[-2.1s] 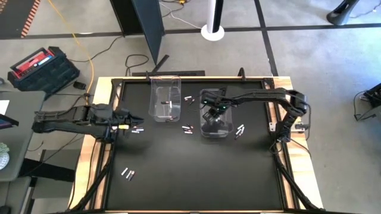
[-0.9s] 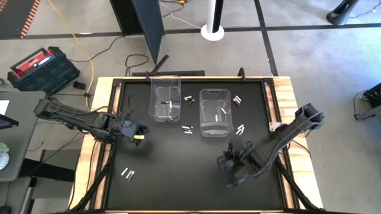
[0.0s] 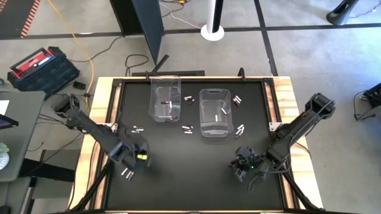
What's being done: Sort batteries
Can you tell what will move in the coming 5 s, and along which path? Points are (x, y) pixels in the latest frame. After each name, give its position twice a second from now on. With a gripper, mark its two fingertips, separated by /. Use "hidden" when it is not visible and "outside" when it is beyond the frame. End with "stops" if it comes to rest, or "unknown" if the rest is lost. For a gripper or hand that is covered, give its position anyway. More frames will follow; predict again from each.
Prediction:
left gripper: (143, 152)/(139, 154) (137, 166)/(130, 167) (136, 172)/(128, 170) (136, 175)/(129, 173) stops

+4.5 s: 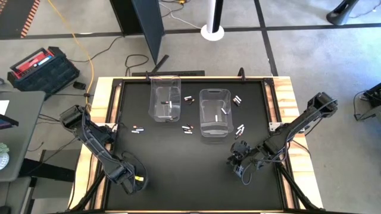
left gripper: (135, 177)/(129, 173) (135, 177)/(129, 173) (135, 177)/(129, 174) (134, 176)/(130, 174) (133, 175)/(130, 174) (135, 175)/(132, 174) (145, 174)/(142, 173) (155, 172)/(152, 170) (160, 171)/(157, 169) (157, 170)/(154, 169) (151, 168)/(148, 166)

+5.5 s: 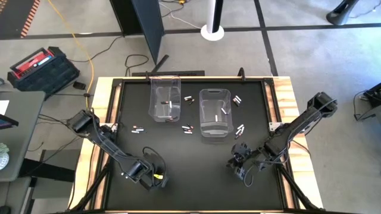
left gripper: (153, 172)/(150, 170) (150, 172)/(148, 171) (138, 170)/(135, 168) (136, 168)/(133, 167) (133, 170)/(130, 169) (131, 171)/(128, 170) (131, 172)/(128, 171) (133, 171)/(130, 170) (146, 163)/(143, 162) (161, 137)/(158, 136) (168, 110)/(165, 109)

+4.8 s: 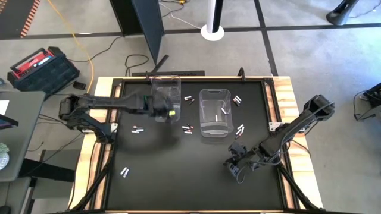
left gripper: (168, 116)/(165, 115) (168, 101)/(166, 99) (171, 102)/(168, 100) (171, 102)/(168, 100) (171, 102)/(167, 99) (170, 100)/(165, 97) (166, 96)/(161, 93) (155, 108)/(151, 103) (143, 139)/(137, 136) (139, 155)/(132, 153) (135, 161)/(128, 159)
right gripper: (226, 165)/(225, 161) (223, 160)/(221, 156) (220, 154)/(218, 150) (219, 153)/(218, 149) (219, 153)/(218, 149) (219, 153)/(218, 149) (219, 153)/(218, 149) (220, 158)/(218, 153) (221, 163)/(220, 159) stops

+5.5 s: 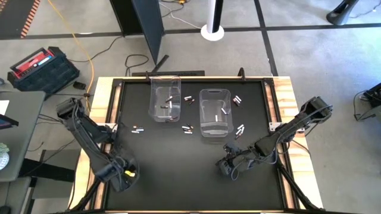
left gripper: (132, 166)/(124, 165) (128, 169)/(121, 167) (126, 169)/(118, 166) stops

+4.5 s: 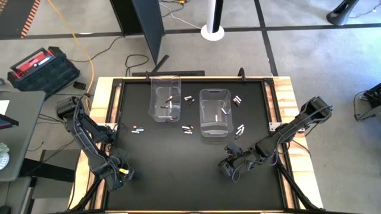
left gripper: (126, 171)/(121, 168) (125, 171)/(121, 169) (125, 171)/(122, 169) (125, 170)/(122, 168) (127, 165)/(124, 163) (142, 156)/(139, 154) (165, 134)/(162, 133) (184, 109)/(182, 108) (196, 112)/(193, 110) (208, 114)/(205, 113) (215, 116)/(212, 114)

